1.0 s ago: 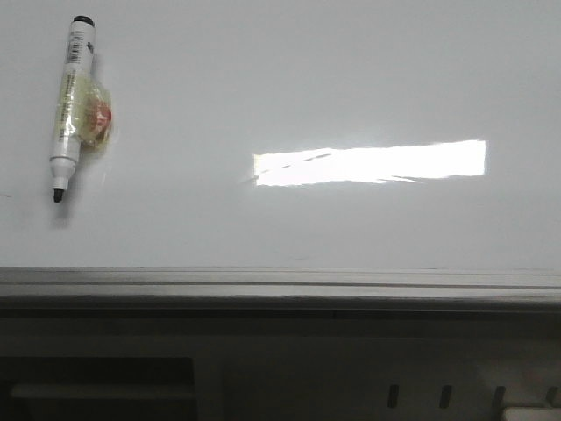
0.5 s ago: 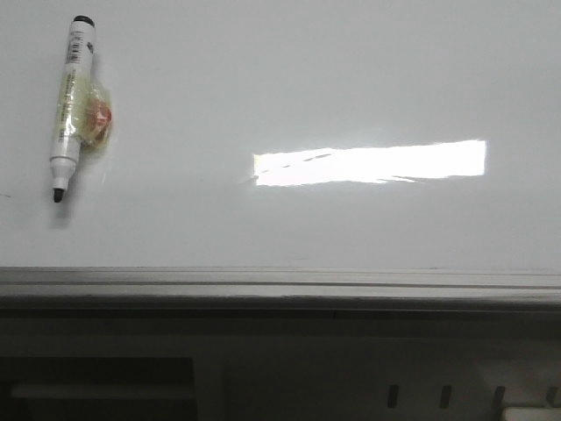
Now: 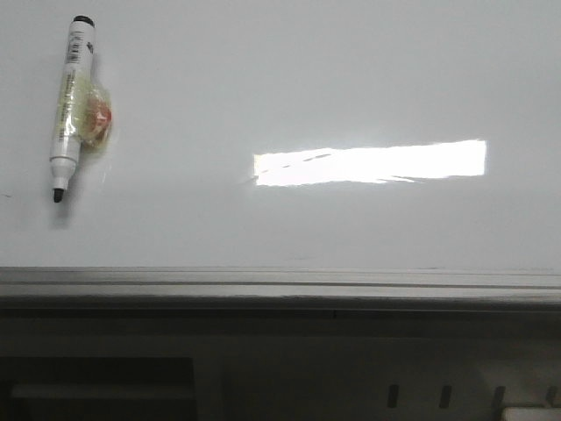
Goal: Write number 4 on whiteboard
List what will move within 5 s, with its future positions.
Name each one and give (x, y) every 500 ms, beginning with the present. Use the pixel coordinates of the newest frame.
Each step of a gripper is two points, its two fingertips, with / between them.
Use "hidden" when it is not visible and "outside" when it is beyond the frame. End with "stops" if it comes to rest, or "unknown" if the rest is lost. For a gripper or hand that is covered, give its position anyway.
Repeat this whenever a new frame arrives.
white marker with taped red magnet: (78, 107) (78, 107) (78, 107) (78, 107) (78, 107) (78, 107) (79, 105) (80, 102) (154, 59) (208, 59) (158, 136)
left gripper: outside outside outside outside outside outside (66, 131)/(17, 156) (89, 147)/(55, 164) (150, 128)/(126, 131) (176, 150)/(154, 142) (96, 230)/(92, 208)

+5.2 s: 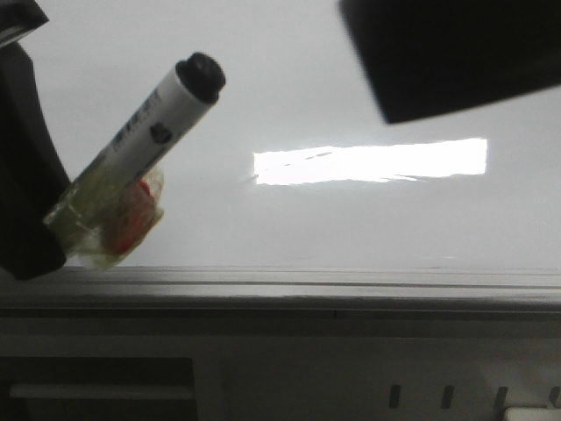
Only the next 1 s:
white marker with taped red magnet: (123, 175) (110, 250) (131, 197)
left gripper: (46, 268)/(54, 237) (31, 323)/(51, 285) (67, 253)/(77, 221)
right gripper: (364, 66)/(386, 57) (139, 188)/(180, 166) (167, 156)/(193, 132)

